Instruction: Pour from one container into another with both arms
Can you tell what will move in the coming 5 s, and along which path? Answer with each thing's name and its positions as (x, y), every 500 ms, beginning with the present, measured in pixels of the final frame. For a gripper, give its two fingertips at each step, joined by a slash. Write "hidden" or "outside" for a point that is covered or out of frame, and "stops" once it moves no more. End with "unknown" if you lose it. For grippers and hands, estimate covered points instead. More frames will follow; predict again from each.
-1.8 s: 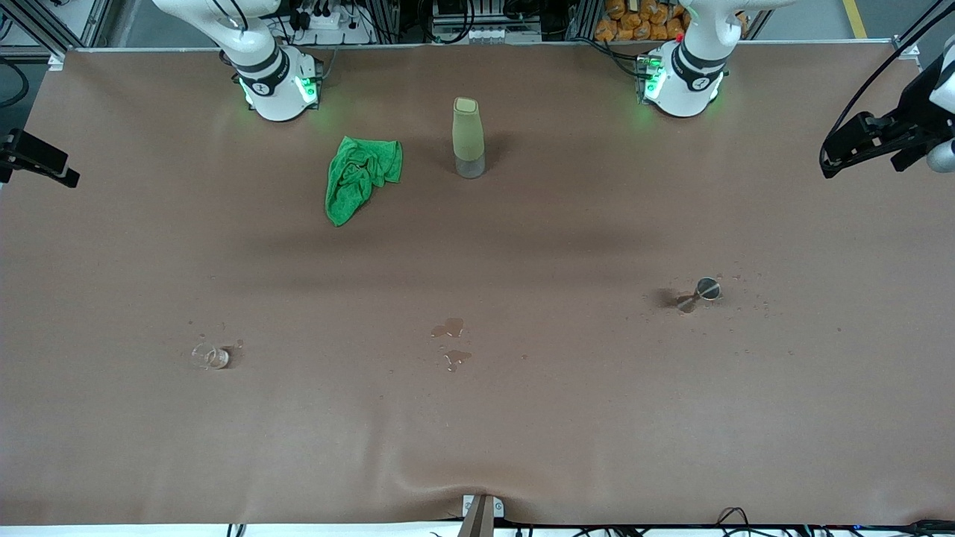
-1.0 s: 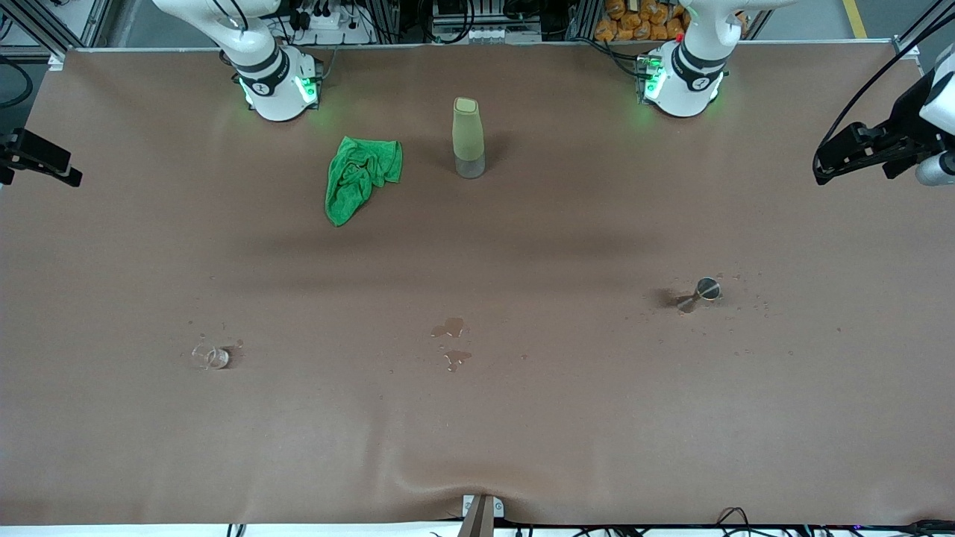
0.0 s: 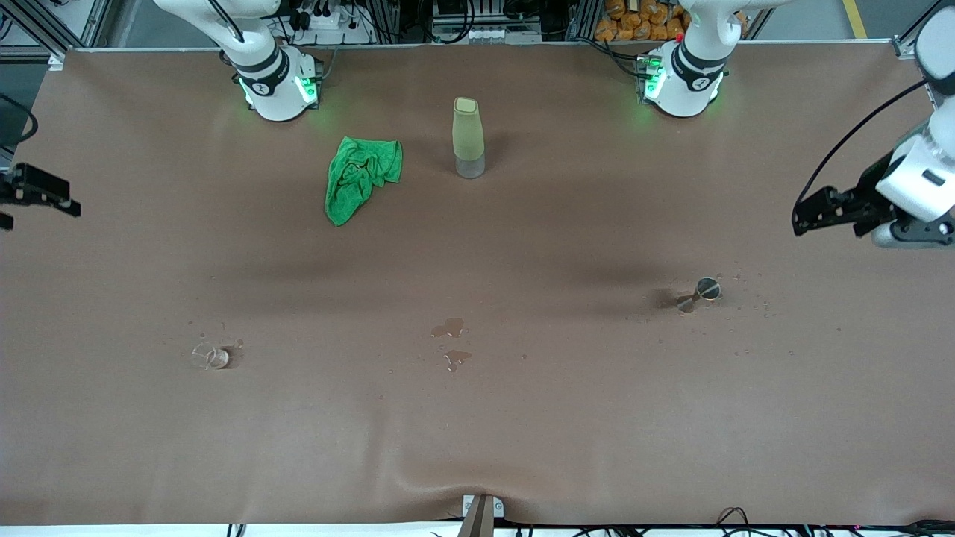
robot's left gripper: (795, 235)/(850, 234) (784, 262)/(834, 266) (779, 275)/(824, 286) (787, 280)/(824, 300) (773, 296)/(797, 320) (751, 302)/(772, 328) (742, 297)/(760, 326) (737, 292)/(752, 322) (728, 293)/(738, 321) (720, 288)/(728, 316) (715, 287)/(721, 312)
robot's right gripper: (15, 222)/(78, 210) (33, 265)/(82, 241) (68, 301)/(97, 266) (114, 344)/(134, 305) (140, 369)/(161, 331) (147, 384)/(173, 347) (171, 379)/(196, 343) (191, 379)/(213, 343) (200, 382)/(222, 346) (216, 385)/(238, 348) (230, 376)/(238, 361)

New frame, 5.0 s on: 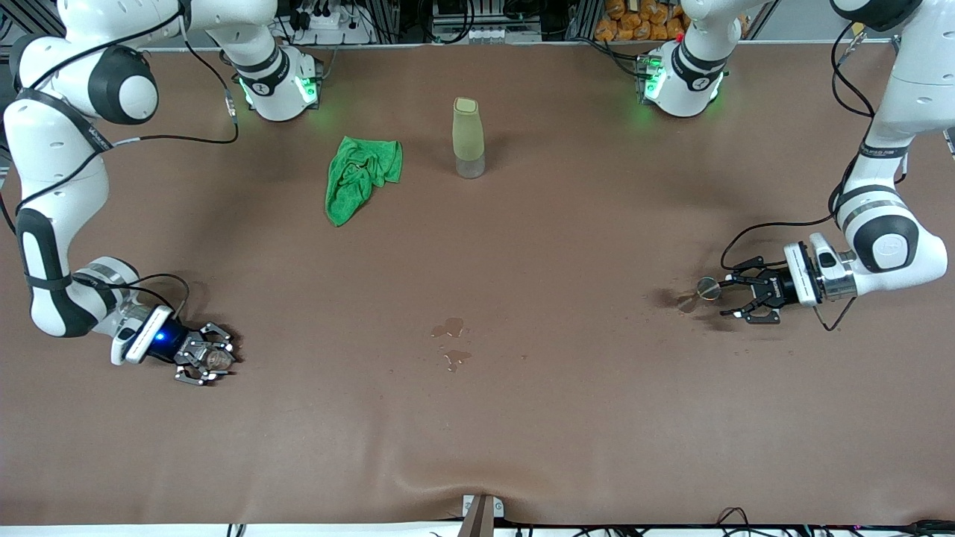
small clear glass: (213, 358) (213, 360) (222, 367) (227, 373) (225, 377) (235, 377) (247, 377) (257, 374) (266, 365) (292, 354) (333, 343)
metal jigger: (700, 294) (700, 294) (700, 294) (700, 294) (700, 294) (700, 294) (698, 294) (676, 299) (605, 313) (525, 328) (472, 340)
robot's left gripper: (715, 286)/(721, 312) (705, 286)/(710, 310) (701, 288)/(705, 309) (696, 290)/(700, 310) (691, 291)/(696, 310) (688, 292)/(692, 308) (687, 296)/(688, 304) (677, 299)/(680, 307) (598, 318)/(600, 328) (495, 331)/(497, 341) (459, 348)/(463, 357)
robot's right gripper: (230, 376)/(238, 362) (232, 373)/(236, 367) (242, 381)/(245, 375) (259, 385)/(262, 379) (252, 390)/(255, 383) (263, 390)/(265, 383) (279, 388)/(281, 381) (291, 389)/(294, 381) (301, 376)/(303, 368) (321, 372)/(323, 364) (359, 361)/(361, 352)

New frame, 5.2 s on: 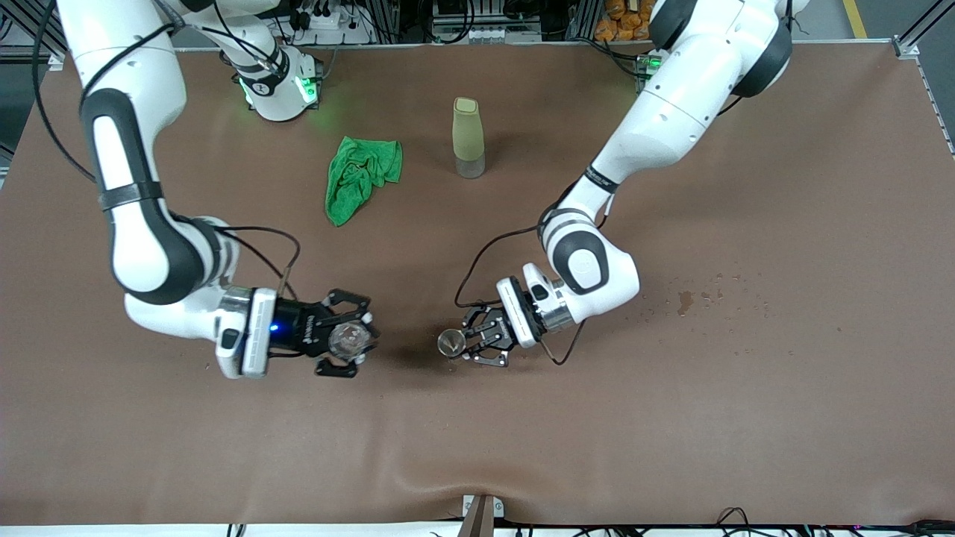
small clear glass: (349, 339) (393, 313) (420, 294) (434, 284) (442, 279) (440, 281) (438, 284) (441, 281) (448, 273) (451, 268) (452, 267)
robot's right gripper: (387, 347)/(389, 339) (435, 320)/(435, 311) (464, 296)/(465, 287) (483, 281)/(483, 272) (487, 276)/(487, 268) (486, 276)/(486, 268) (485, 280)/(484, 273) (488, 272)/(488, 266) (491, 263)/(491, 256) (494, 255)/(493, 249) (495, 250)/(494, 245)

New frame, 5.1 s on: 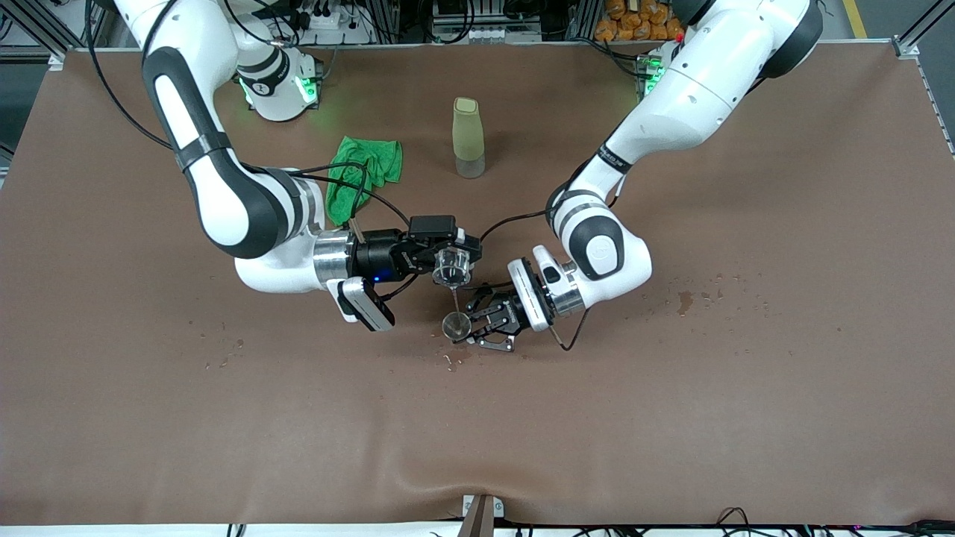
small clear glass: (452, 267) (452, 269) (452, 270) (453, 272) (453, 275) (454, 281) (457, 285) (458, 284) (457, 282) (437, 291) (377, 320)
metal jigger: (457, 328) (459, 324) (461, 324) (461, 324) (460, 323) (461, 323) (462, 324) (465, 327) (469, 330) (478, 335) (548, 347)
robot's left gripper: (451, 334)/(454, 344) (453, 330)/(456, 340) (455, 330)/(458, 340) (455, 330)/(458, 340) (454, 329)/(457, 339) (454, 329)/(457, 339) (456, 331)/(460, 341) (457, 331)/(460, 341) (465, 337)/(468, 347) (467, 339)/(471, 349) (523, 358)/(527, 369)
robot's right gripper: (496, 250)/(494, 245) (496, 252)/(494, 246) (496, 253)/(494, 248) (497, 254)/(494, 249) (497, 255)/(494, 250) (495, 267)/(493, 264) (501, 269)/(499, 267) (501, 268)/(499, 267) (501, 266)/(499, 265) (486, 275)/(485, 272) (420, 313)/(421, 308)

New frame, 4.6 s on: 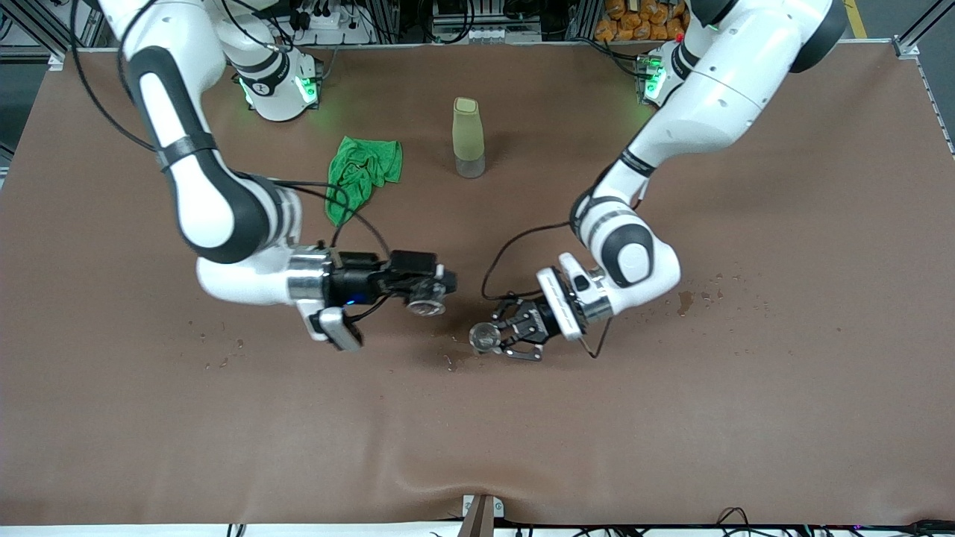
small clear glass: (425, 297) (359, 328) (293, 352) (237, 357) (208, 360) stops
metal jigger: (483, 339) (572, 350) (667, 336) (702, 311) (707, 299) stops
robot's left gripper: (475, 344)/(479, 354) (547, 360)/(552, 370) (656, 336)/(659, 346) (702, 305)/(704, 314) (694, 296)/(695, 305) (696, 284)/(700, 309) (742, 280)/(744, 321) (779, 275)/(792, 316) (774, 255)/(802, 283) (775, 228)/(833, 252) (848, 212)/(918, 223)
robot's right gripper: (471, 284)/(471, 280) (403, 321)/(403, 316) (330, 350)/(331, 344) (260, 364)/(262, 357) (231, 367)/(234, 360) (216, 377)/(223, 362) (202, 389)/(222, 350) (199, 394)/(218, 353) (170, 395)/(190, 351) (124, 351)/(156, 309) (82, 287)/(131, 251)

